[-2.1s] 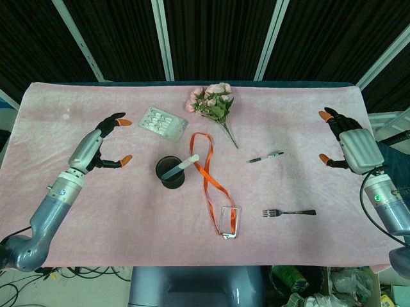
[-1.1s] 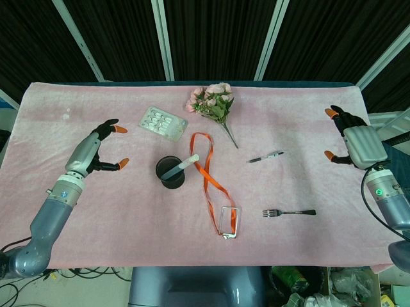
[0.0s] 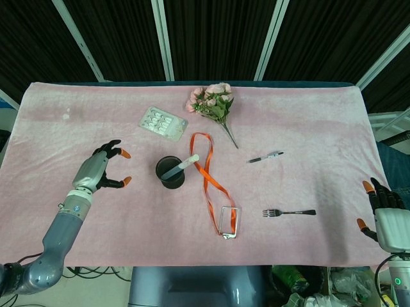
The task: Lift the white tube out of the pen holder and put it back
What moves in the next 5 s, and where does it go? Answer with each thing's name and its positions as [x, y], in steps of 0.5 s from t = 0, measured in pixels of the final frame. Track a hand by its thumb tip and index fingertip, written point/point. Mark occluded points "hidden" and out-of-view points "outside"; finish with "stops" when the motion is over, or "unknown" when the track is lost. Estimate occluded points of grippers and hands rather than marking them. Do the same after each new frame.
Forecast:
white capped tube: [180, 167] [180, 167] [180, 167] [180, 167] [180, 167] [180, 167] [180, 167] [180, 168] [179, 167] [176, 164] [170, 159]
left robot hand: [131, 177]/[131, 157] [151, 175]/[149, 158] [168, 173]/[167, 159] [175, 172]/[175, 159] [177, 172]/[177, 161] [179, 173]/[179, 162] [180, 172]/[181, 164] [180, 172]/[181, 166] [180, 171]/[180, 164] [178, 168]/[178, 159] [174, 161]/[175, 152]

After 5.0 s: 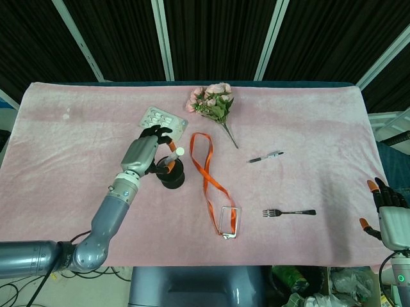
white capped tube: [170, 159] [147, 143] [150, 157] [149, 158] [140, 154] [137, 147] [150, 147] [159, 155] [156, 157] [158, 159] [162, 159]
left robot hand: [174, 161]/[175, 152] [147, 146]/[150, 138] [151, 162]/[153, 153] [153, 164]/[156, 155] [143, 160]/[147, 149] [136, 151]/[140, 140] [150, 152]/[154, 143] [164, 161]/[166, 152] [160, 161]/[162, 151] [160, 163]/[162, 154] [163, 164]/[165, 156]
right robot hand: [360, 218]/[368, 180] [359, 219]/[367, 180] [359, 219]/[367, 181] [358, 217]/[365, 179] [354, 216]/[360, 178] [353, 217]/[359, 179] [354, 217]/[359, 179] [354, 216]/[360, 178] stops

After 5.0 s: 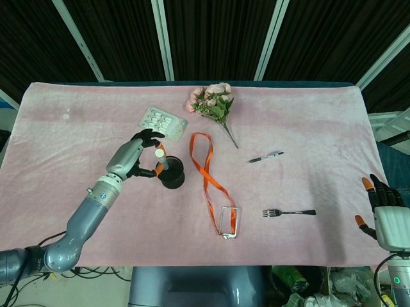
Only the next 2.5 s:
white capped tube: [162, 159] [169, 162] [171, 165] [174, 169] [182, 171] [179, 169]
left robot hand: [163, 164]/[165, 156] [170, 165]/[171, 155] [172, 169]/[173, 159] [172, 174]/[173, 165] stops

